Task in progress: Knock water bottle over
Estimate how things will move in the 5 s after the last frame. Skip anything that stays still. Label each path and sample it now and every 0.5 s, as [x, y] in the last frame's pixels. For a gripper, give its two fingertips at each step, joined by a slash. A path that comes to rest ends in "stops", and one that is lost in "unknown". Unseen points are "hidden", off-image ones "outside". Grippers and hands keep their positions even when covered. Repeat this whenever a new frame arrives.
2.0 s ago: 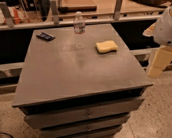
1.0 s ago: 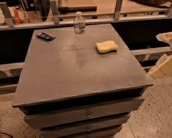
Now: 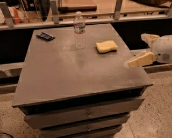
clear plastic water bottle: [80, 31] [80, 31] [80, 31] [80, 31] [80, 31] [80, 31] [80, 31] [80, 31] [78, 31] [77, 31] [76, 29]
robot gripper with yellow fingers: [125, 65]/[142, 36] [122, 62]/[138, 34] [116, 58]/[133, 32] [107, 54]/[124, 30] [97, 51]/[112, 31] [87, 49]/[103, 31] [81, 46]/[95, 30] [75, 44]/[89, 28] [73, 40]/[82, 28] [71, 37]/[77, 29] [71, 35]/[76, 28]

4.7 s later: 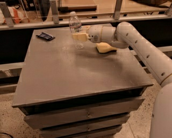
clear plastic water bottle: [76, 31] [76, 29] [76, 29] [77, 34] [80, 40] [82, 46] [82, 49] [82, 51] [82, 52] [82, 53] [83, 54]
robot gripper with yellow fingers: [71, 37]/[77, 30] [72, 35]/[76, 28] [72, 36]/[74, 27] [76, 42]/[77, 32] [80, 47]/[80, 38] [83, 52]/[83, 43] [83, 56]/[83, 46] [83, 58]/[83, 48] [83, 59]/[83, 50] [83, 61]/[84, 51] [83, 63]/[84, 51]

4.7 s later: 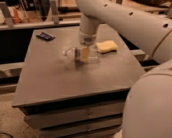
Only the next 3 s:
robot gripper with yellow fingers: [83, 61]/[84, 51] [83, 63]/[84, 50] [83, 66]/[85, 43] [83, 65]/[84, 37] [83, 63]/[85, 33] [85, 60]/[86, 30] [89, 54]/[90, 25]

